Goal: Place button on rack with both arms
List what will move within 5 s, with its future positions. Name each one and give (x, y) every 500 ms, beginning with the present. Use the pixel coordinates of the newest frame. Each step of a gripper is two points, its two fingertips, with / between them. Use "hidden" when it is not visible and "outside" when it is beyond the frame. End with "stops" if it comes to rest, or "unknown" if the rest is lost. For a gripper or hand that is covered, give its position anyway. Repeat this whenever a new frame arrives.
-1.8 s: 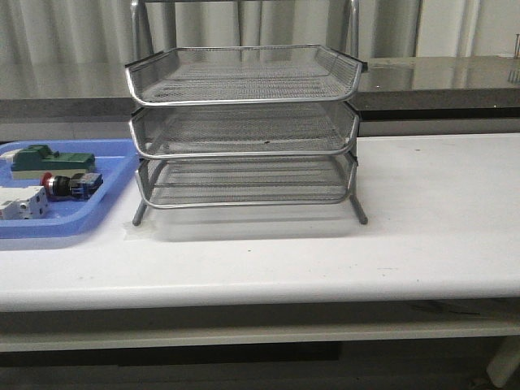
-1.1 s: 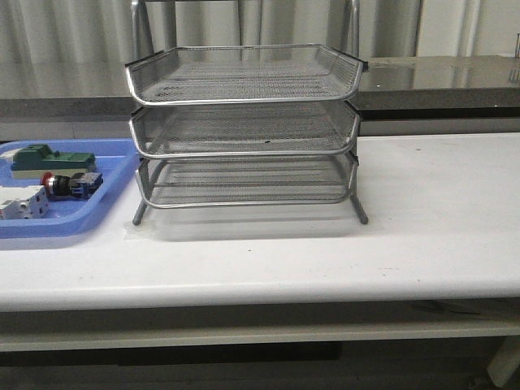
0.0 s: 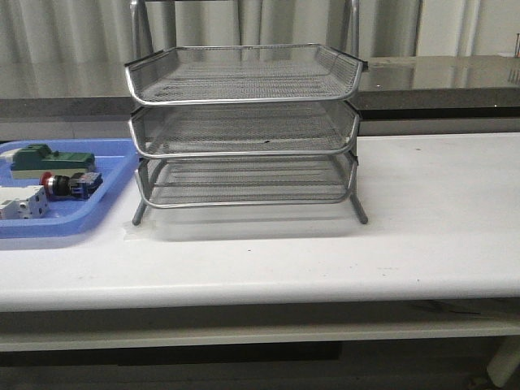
silver mesh tray: (244, 129) (244, 129) (244, 129) (244, 129) (244, 129) (243, 131) (241, 138) (240, 150) (240, 164) stops
robot's right gripper: outside (508, 116)/(516, 119) (377, 112)/(403, 139) (337, 137)/(356, 165) (320, 126)/(336, 153) (324, 139)/(330, 149) (324, 158)/(328, 167) (344, 188)/(350, 199) (357, 197)/(366, 214) (351, 190)/(391, 243) (491, 134)/outside

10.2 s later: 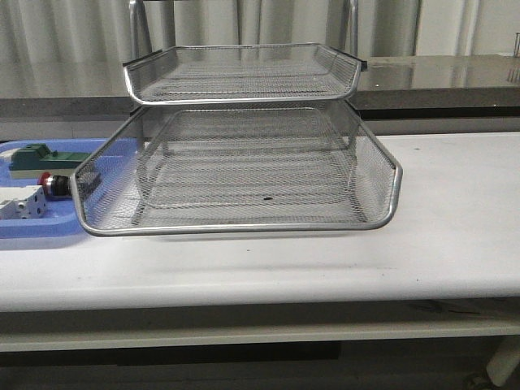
red push button switch: (71, 185) (71, 185) (71, 185) (71, 185) (71, 185) (70, 185) (63, 172) (42, 120) (4, 40) hidden (162, 21)
robot's left gripper: outside outside/(0, 44) (22, 112)/(39, 133) (61, 157)/(72, 179) (73, 163)/(81, 186) (76, 177)/(84, 201) (79, 182)/(83, 194) (66, 127)/(75, 137) (2, 32)/(14, 42) outside (196, 23)/(206, 32)

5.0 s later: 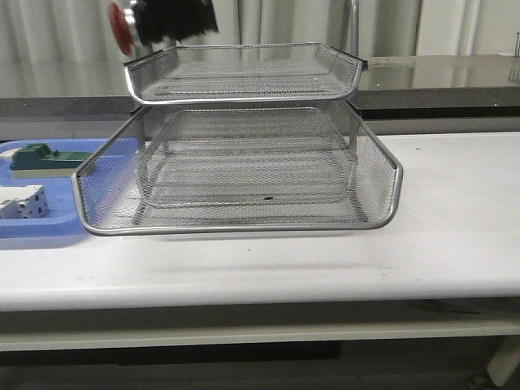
red push button switch: (162, 21) (220, 162) (227, 167) stops
robot's left gripper: (196, 23)/(206, 32) (252, 158)/(260, 174) (252, 146)/(265, 172) (244, 65)/(263, 86) outside outside outside outside stops

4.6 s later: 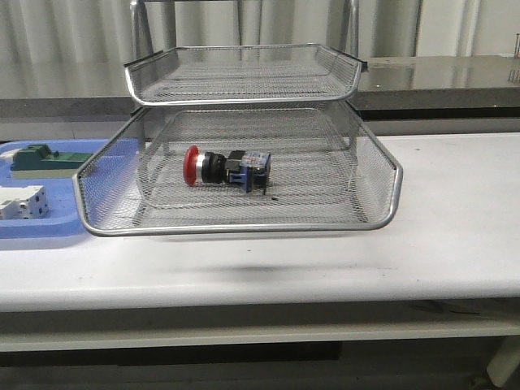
red push button switch: (227, 167) (227, 167) (227, 167) (227, 167) (227, 167) (227, 167) (227, 167) (235, 158) (237, 134) (237, 128) (237, 128)
silver mesh tray: (239, 166) (239, 166) (239, 166) (239, 166) (239, 166) (239, 166) (239, 165) (243, 157) (243, 137) (244, 132) (244, 132)
robot's right gripper: outside outside outside outside (481, 185)/(481, 185) (339, 287)/(339, 287) (290, 307)/(290, 307) (295, 255)/(295, 255) (290, 195)/(290, 195) (287, 187)/(287, 187) (339, 136)/(339, 136)

